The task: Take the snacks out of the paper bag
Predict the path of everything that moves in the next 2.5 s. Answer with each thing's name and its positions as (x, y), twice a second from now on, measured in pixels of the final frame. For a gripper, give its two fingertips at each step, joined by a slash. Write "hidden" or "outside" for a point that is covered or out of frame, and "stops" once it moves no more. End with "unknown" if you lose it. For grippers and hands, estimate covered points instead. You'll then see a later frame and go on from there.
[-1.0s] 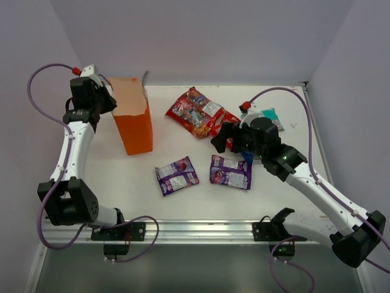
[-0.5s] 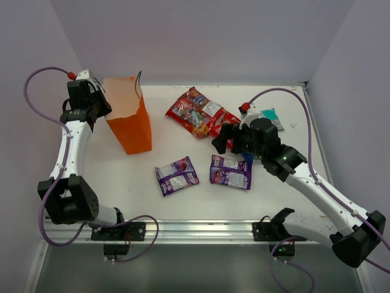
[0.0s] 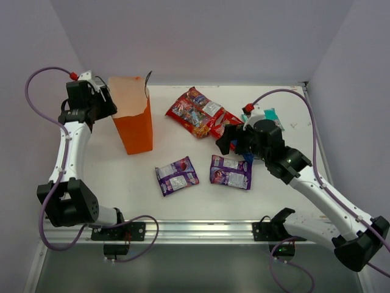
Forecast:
robot's left gripper: (102, 112)/(116, 108) (100, 112)/(120, 106) (99, 111)/(121, 106) (102, 109)/(124, 106) (106, 106)/(131, 109) (82, 113)/(112, 115)
robot's right gripper: (217, 142)/(237, 137) (223, 140)/(244, 135) (225, 139)/(247, 134) (237, 135)/(259, 131) (267, 127)/(294, 125) (316, 132)/(346, 135)

